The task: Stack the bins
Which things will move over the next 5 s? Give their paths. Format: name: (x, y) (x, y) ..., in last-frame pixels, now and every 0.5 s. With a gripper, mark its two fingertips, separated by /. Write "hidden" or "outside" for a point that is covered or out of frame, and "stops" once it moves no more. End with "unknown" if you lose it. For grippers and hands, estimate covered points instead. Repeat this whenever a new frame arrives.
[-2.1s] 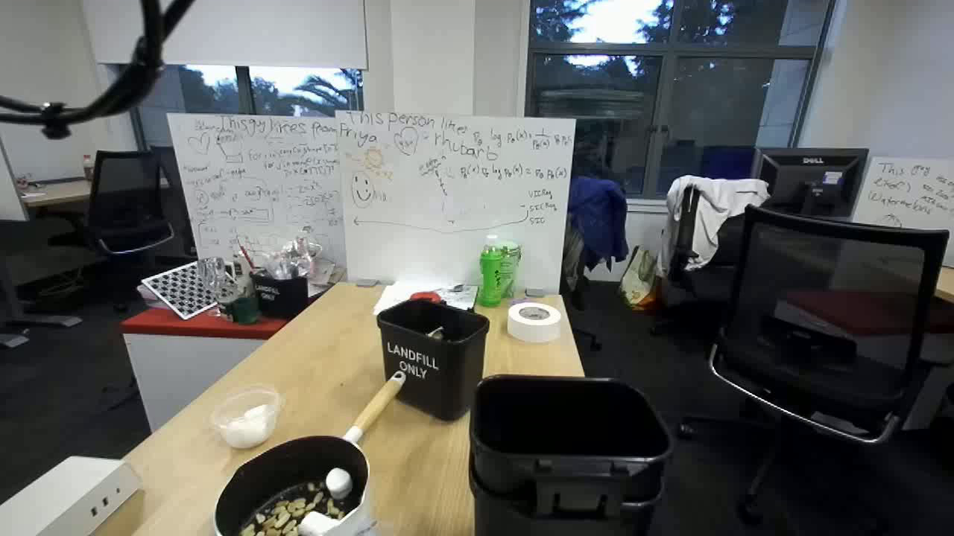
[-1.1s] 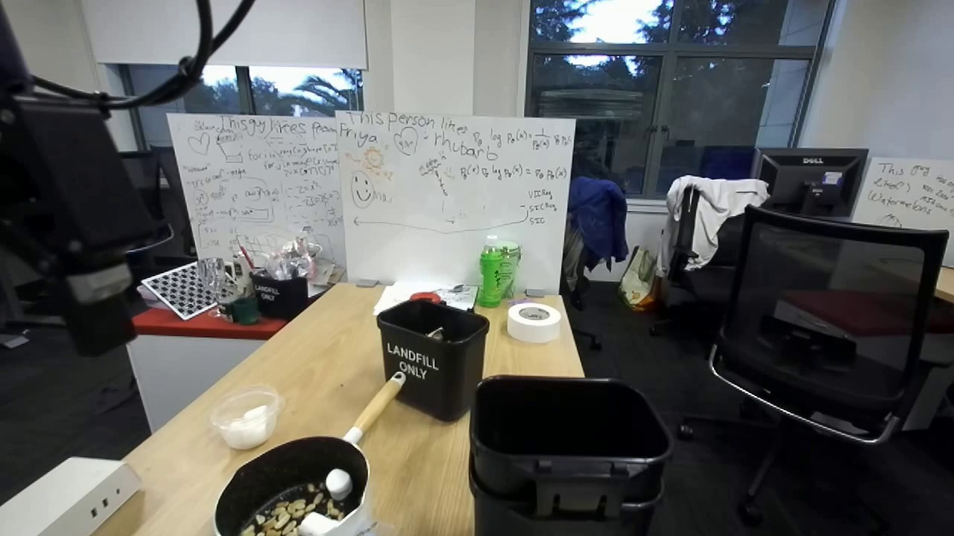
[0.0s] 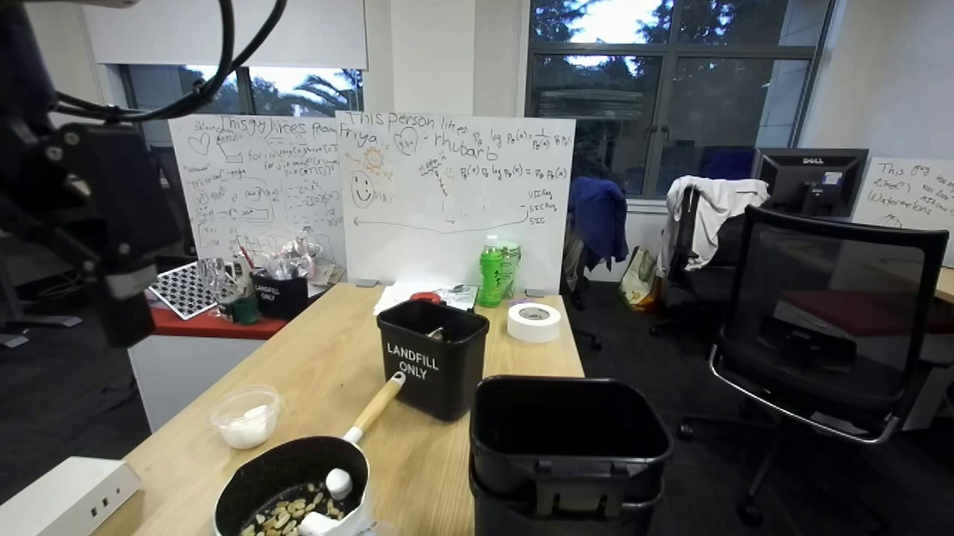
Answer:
black two-finger gripper: (0, 345)/(131, 341) (3, 335)/(143, 330) (26, 318)/(179, 317) (60, 312)/(201, 314) (74, 307)/(208, 309) (131, 280)/(242, 283) (161, 267)/(267, 278) (218, 272)/(301, 285) (274, 276)/(335, 291) (325, 289)/(367, 306) (347, 300)/(379, 320)

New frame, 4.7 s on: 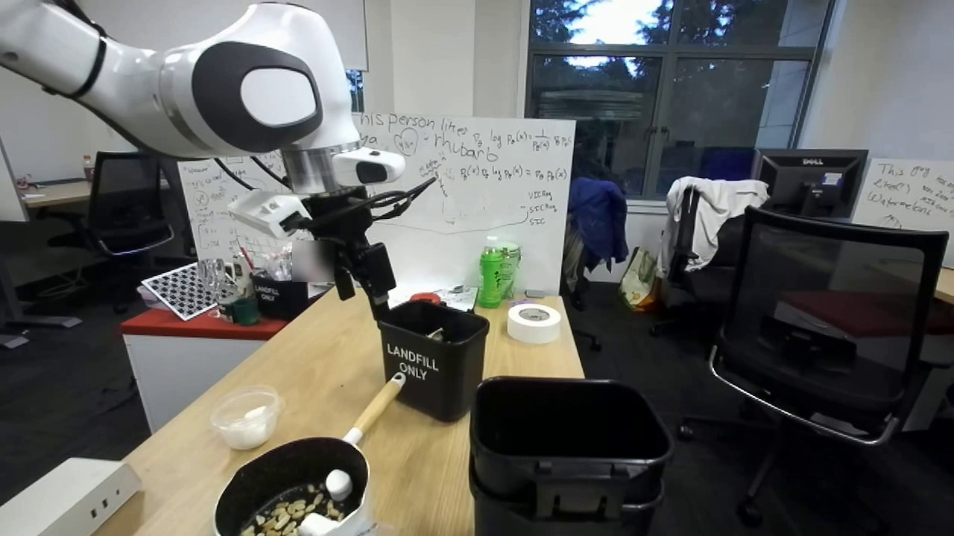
black bin labeled LANDFILL ONLY: (432, 359) (432, 359) (432, 359) (432, 359) (432, 359) (432, 359) (431, 343) (426, 318) (420, 292) (417, 268) (405, 263)
black two-finger gripper: (346, 299)/(382, 317) (347, 301)/(376, 323) (363, 313)/(376, 334) (380, 323)/(379, 344) (401, 326)/(396, 347) (415, 334)/(412, 346) (421, 329)/(421, 337) (421, 309)/(421, 316) (415, 277)/(415, 285) (413, 244)/(414, 250) (403, 229)/(406, 235)

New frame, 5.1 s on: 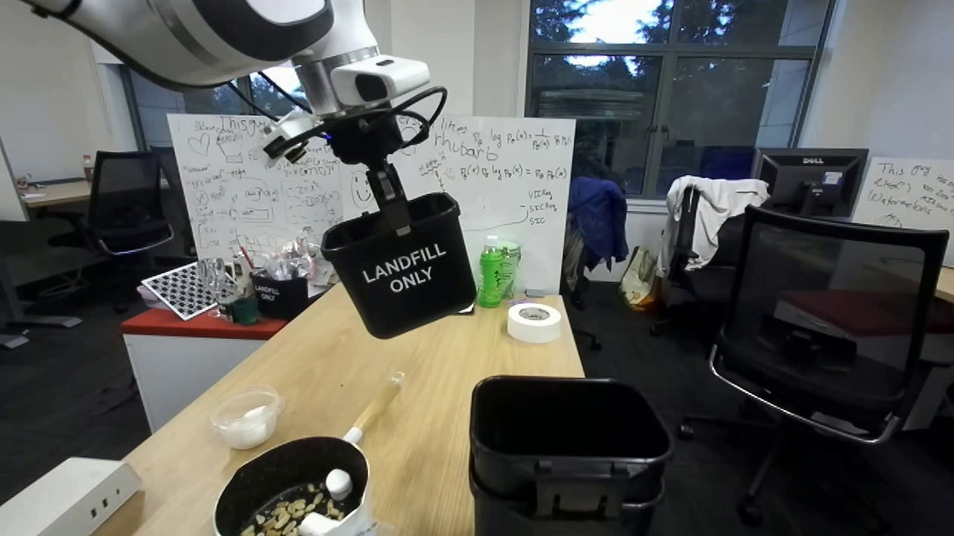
black bin labeled LANDFILL ONLY: (400, 264) (358, 296) (349, 297) (376, 285) (443, 253) (502, 250) (515, 262) (528, 285) (529, 297) (556, 293) (572, 309)
black two-finger gripper: (400, 228)/(402, 234) (376, 251)/(380, 257) (370, 252)/(374, 258) (391, 238)/(396, 244) (448, 198)/(452, 204) (505, 191)/(508, 197) (519, 194)/(523, 200) (540, 199)/(545, 205) (544, 205)/(548, 211) (568, 211)/(572, 217) (586, 235)/(589, 242)

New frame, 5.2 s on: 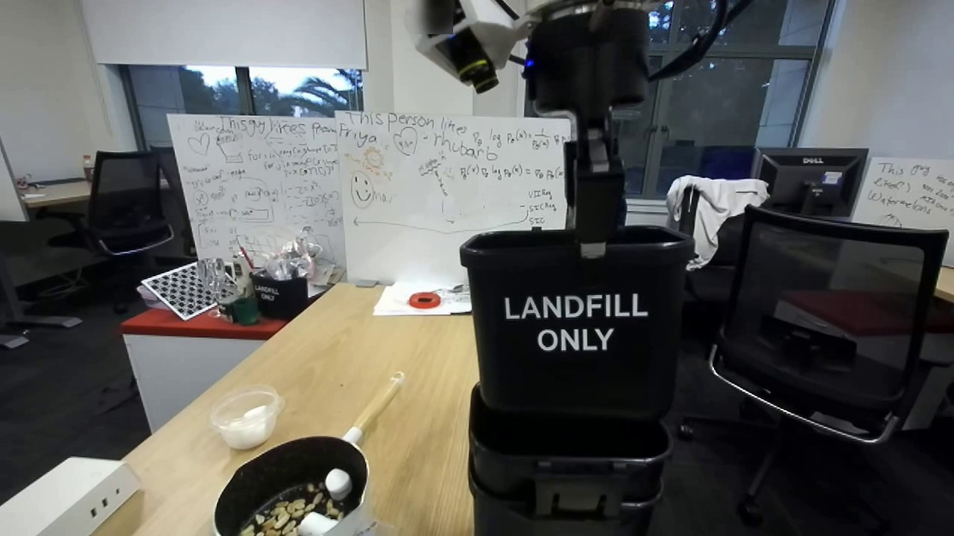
black bin labeled LANDFILL ONLY: (575, 322) (581, 351) (564, 365) (545, 378) (539, 402) (536, 421) stops
pair of nested black bins: (568, 473) (568, 473) (552, 478) (535, 483) stops
black two-finger gripper: (590, 250)/(593, 258) (596, 270)/(599, 277) (580, 283)/(581, 290) (562, 295)/(561, 303) (562, 302)/(560, 311) (563, 303)/(564, 318) (563, 297)/(566, 324) (561, 290)/(565, 317) (530, 271)/(535, 291) (498, 251)/(506, 265) (449, 241)/(471, 252)

